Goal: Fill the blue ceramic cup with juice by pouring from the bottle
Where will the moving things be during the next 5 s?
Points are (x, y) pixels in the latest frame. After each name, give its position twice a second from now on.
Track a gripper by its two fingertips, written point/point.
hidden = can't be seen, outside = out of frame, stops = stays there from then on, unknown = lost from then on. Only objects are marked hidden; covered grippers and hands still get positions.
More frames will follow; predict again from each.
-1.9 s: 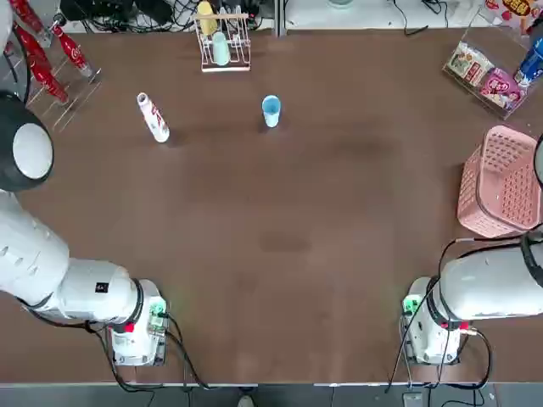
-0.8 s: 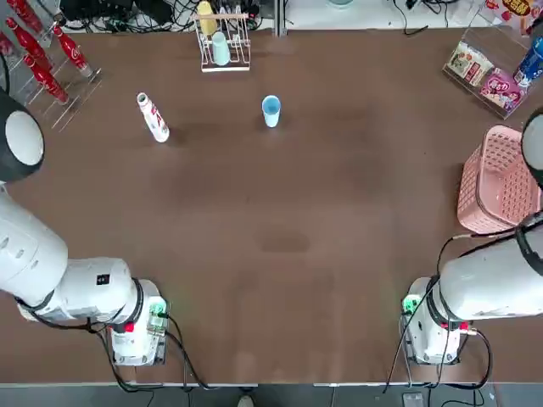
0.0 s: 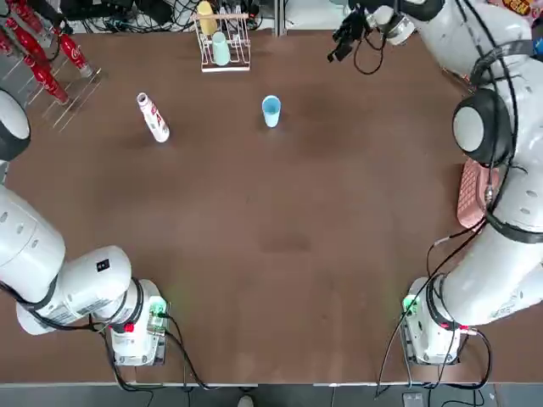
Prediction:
white juice bottle with red label: (154, 119) (154, 119) (154, 119) (154, 119) (154, 119) (154, 119) (154, 119) (154, 119) (154, 119) (155, 112) (167, 97)
left gripper: (66, 19)/(63, 27) (75, 47)/(71, 59) (93, 68)/(90, 85) (112, 84)/(107, 104) (127, 96)/(123, 117) (142, 106)/(140, 129) (147, 109)/(145, 133) (152, 106)/(151, 130) (159, 110)/(156, 128) (162, 106)/(160, 119) (175, 93)/(173, 105)
right gripper: (329, 59)/(333, 39) (311, 93)/(314, 72) (298, 112)/(302, 92) (289, 121)/(293, 100) (286, 123)/(288, 101) (282, 123)/(284, 101) (278, 125)/(281, 103) (276, 128)/(279, 106) (274, 129)/(277, 108) stops

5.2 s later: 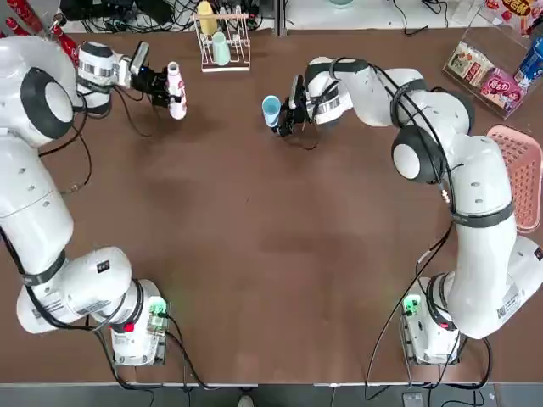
white juice bottle with red label: (176, 91) (195, 85) (215, 81) (229, 85) (234, 90) (233, 90) (238, 94) (238, 93) (235, 95) (238, 98) (239, 100)
left gripper: (182, 86)/(182, 100) (203, 80)/(201, 93) (223, 76)/(221, 89) (234, 80)/(234, 94) (237, 86)/(239, 100) (235, 86)/(238, 101) (239, 89)/(243, 105) (239, 89)/(242, 105) (236, 91)/(239, 107) (238, 94)/(241, 110) (239, 96)/(242, 112)

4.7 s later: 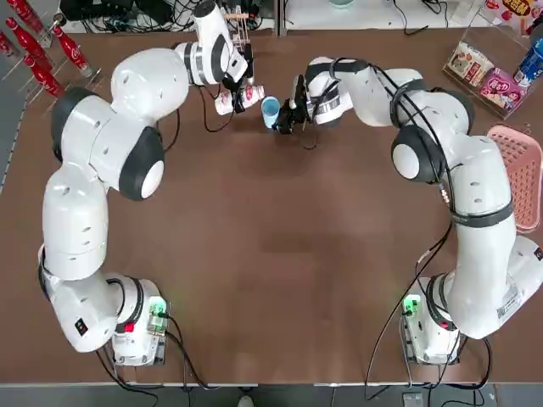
white juice bottle with red label: (238, 99) (240, 100) (240, 100) (240, 101) (241, 101) (242, 101) (243, 99) (246, 99) (248, 100) (247, 95) (239, 87)
left gripper: (239, 95)/(242, 111) (239, 96)/(242, 113) (240, 97)/(242, 114) (240, 97)/(242, 114) (242, 98)/(244, 115) (242, 97)/(245, 115) (244, 96)/(246, 113) (246, 96)/(249, 113) (248, 97)/(251, 114) (247, 91)/(251, 107) (241, 84)/(244, 99)

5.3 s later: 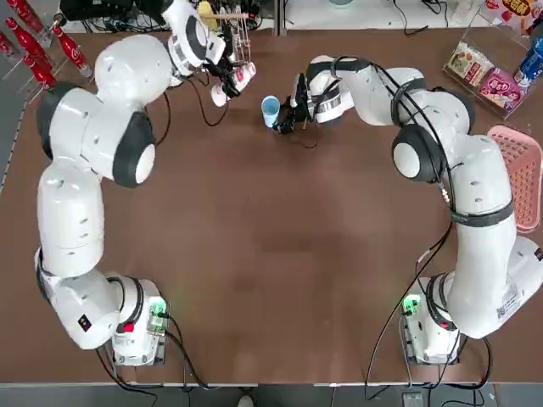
white juice bottle with red label: (232, 84) (207, 83) (184, 87) (164, 99) (145, 110) (139, 117) (139, 121) (139, 123) stops
left gripper: (235, 81)/(238, 95) (213, 79)/(213, 93) (191, 81)/(190, 96) (169, 89)/(170, 107) (148, 97)/(151, 118) (142, 102)/(145, 124) (141, 105)/(145, 128) (142, 106)/(146, 130) (142, 107)/(146, 131) (149, 113)/(146, 133) (149, 109)/(143, 136)
right gripper: (273, 127)/(275, 110) (275, 125)/(278, 105) (277, 122)/(280, 102) (280, 121)/(283, 100) (283, 120)/(285, 98) (287, 115)/(291, 92) (297, 101)/(303, 80) (310, 83)/(318, 64) (323, 53)/(332, 38) (342, 25)/(361, 23) (361, 17)/(384, 18)

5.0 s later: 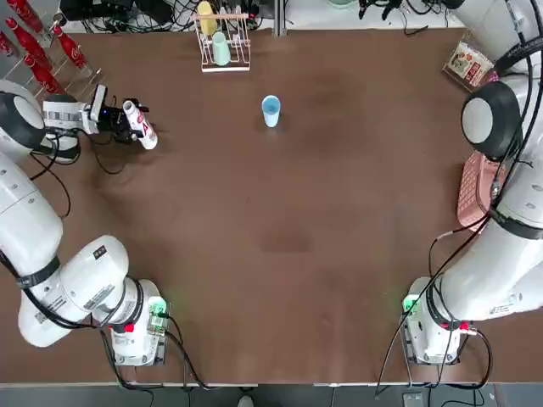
left gripper: (149, 109)/(143, 136) (140, 110)/(133, 139) (131, 105)/(124, 139) (125, 103)/(117, 134) (118, 98)/(110, 123) (116, 76)/(106, 96) (120, 53)/(115, 70) (133, 37)/(131, 49) outside outside outside

